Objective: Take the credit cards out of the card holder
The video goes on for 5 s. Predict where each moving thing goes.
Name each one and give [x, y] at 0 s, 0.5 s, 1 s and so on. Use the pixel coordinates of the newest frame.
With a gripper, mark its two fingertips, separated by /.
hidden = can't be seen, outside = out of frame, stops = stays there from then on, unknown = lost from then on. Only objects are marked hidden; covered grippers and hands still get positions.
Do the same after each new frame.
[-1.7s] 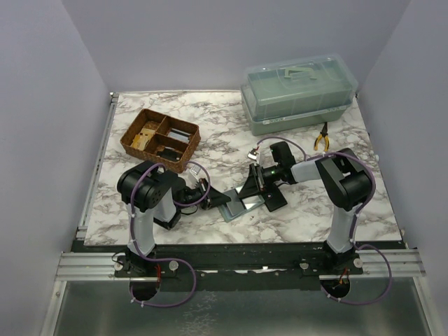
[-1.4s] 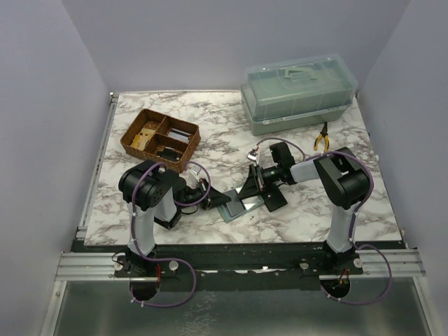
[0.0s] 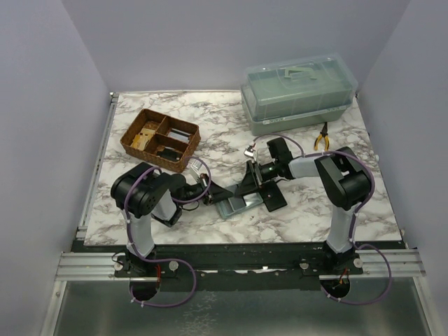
pale green card holder: [239, 201] [242, 197] [245, 194] [241, 192] [239, 192] [240, 193] [242, 194] [243, 193] [243, 192] [241, 190] [240, 189]
glossy black credit card: [249, 197] [252, 192] [255, 188] [249, 186] [247, 186] [249, 188] [252, 189] [252, 187] [251, 185] [249, 183] [248, 182]
robot's right gripper: [236, 194]/[238, 195] [239, 191]/[240, 192] [244, 186]/[244, 186] [248, 182]/[248, 182] [246, 185]/[246, 186] [242, 190]/[243, 192] [241, 190]/[242, 193] [244, 191]/[244, 191] [247, 186]/[247, 186] [243, 191]/[243, 191] [242, 190]/[243, 191]

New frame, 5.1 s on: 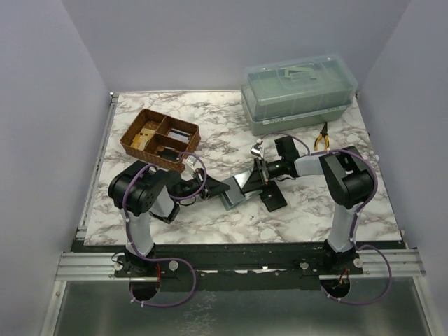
robot's left gripper: [230, 186]/[230, 186] [230, 184]/[230, 184] [234, 186]/[234, 186] [236, 187]/[236, 187] [234, 193]/[236, 191] [236, 196]/[236, 196] [235, 195]/[235, 195] [231, 196]/[231, 196] [231, 195]/[231, 195] [232, 189]/[232, 189] [233, 185]/[233, 185]

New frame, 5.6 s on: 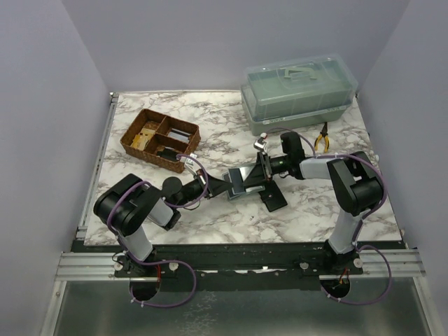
pale green card holder: [244, 182] [242, 184] [242, 193] [242, 195] [242, 195] [242, 195] [242, 195] [242, 195] [248, 192] [251, 189] [250, 188]
glossy black credit card: [251, 178] [250, 180] [249, 190] [250, 192] [252, 192] [253, 192] [253, 193] [252, 194] [258, 191] [260, 188] [259, 186]
robot's left gripper: [233, 184]/[233, 184] [236, 182]/[236, 182] [240, 185]/[240, 185] [231, 178]/[236, 176] [232, 191]/[234, 191] [232, 192]/[232, 192] [231, 192]/[231, 192] [231, 193]/[232, 192] [223, 193]/[223, 192] [223, 187]/[228, 185] [231, 188]/[236, 187]
robot's right gripper: [243, 184]/[244, 186] [243, 183]/[244, 186] [247, 180]/[248, 183] [246, 182]/[248, 183] [242, 185]/[246, 187] [241, 185]/[246, 187] [239, 186]/[244, 187] [243, 188]/[243, 188] [253, 184]/[253, 184] [250, 178]/[250, 178] [248, 179]/[248, 179]

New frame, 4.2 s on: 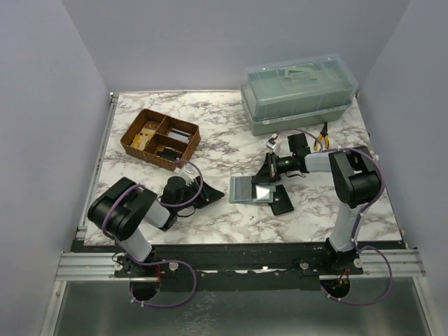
pale green card holder: [252, 190] [251, 188] [250, 187] [248, 188] [237, 193] stops
glossy black credit card: [261, 189] [259, 187] [259, 185] [256, 186] [247, 188] [249, 185] [253, 179] [258, 173] stops
robot's left gripper: [220, 196]/[224, 193] [229, 185]/[233, 184] [234, 189]/[237, 188] [237, 189]/[237, 189] [226, 194]/[226, 194] [225, 195]/[225, 194] [233, 187]/[234, 186] [247, 188]/[249, 186] [239, 183]/[244, 180] [246, 176]/[251, 172] [254, 176]/[256, 174]
robot's right gripper: [253, 181]/[253, 181] [248, 179]/[248, 179] [248, 179]/[248, 179] [248, 180]/[248, 180] [249, 182]/[249, 182] [252, 178]/[252, 178] [255, 174]/[255, 174] [264, 165]/[264, 165] stops

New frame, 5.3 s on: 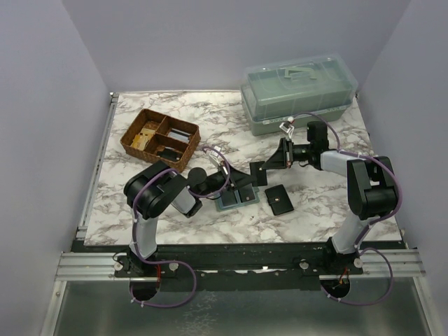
glossy black credit card: [258, 174] [234, 159] [204, 143] [180, 141] [167, 140] [161, 137] [157, 141] [158, 145] [158, 145] [160, 148] [167, 151]
robot's left gripper: [255, 177]/[255, 177] [239, 175]/[239, 175] [200, 137]/[200, 137] [178, 142]/[178, 142] [168, 144]/[168, 144] [161, 142]/[161, 142] [158, 141]/[158, 141] [159, 148]/[159, 148] [158, 145]/[158, 145] [159, 147]/[159, 147] [163, 140]/[163, 140]
robot's right gripper: [261, 167]/[261, 167] [263, 165]/[263, 164] [266, 167]/[266, 160] [268, 175]/[270, 167] [270, 177]/[272, 168] [274, 178]/[277, 169] [275, 171]/[279, 160] [269, 152]/[273, 142] [267, 148]/[271, 138] [264, 138]/[268, 128] [264, 135]/[268, 126]

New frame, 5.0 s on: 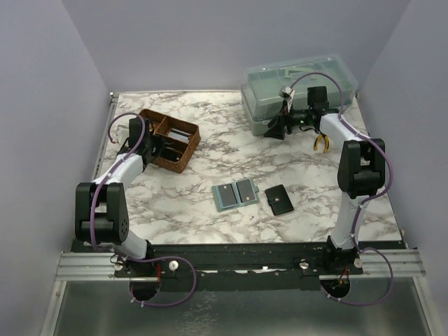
robot's left gripper: [163, 140]/[163, 140] [164, 149]/[165, 146] [158, 146]/[161, 133] [154, 147]/[161, 128] [181, 160]/[191, 147] [209, 189]/[222, 183] [226, 191]/[239, 186] [228, 191]/[240, 187] stops
robot's right gripper: [264, 135]/[268, 126] [264, 136]/[268, 128] [265, 136]/[269, 127] [268, 145]/[270, 135] [265, 166]/[265, 158] [256, 185]/[259, 184] [250, 182]/[256, 183] [248, 180]/[254, 181] [248, 184]/[252, 185] [247, 184]/[249, 185] [244, 185]/[247, 185]

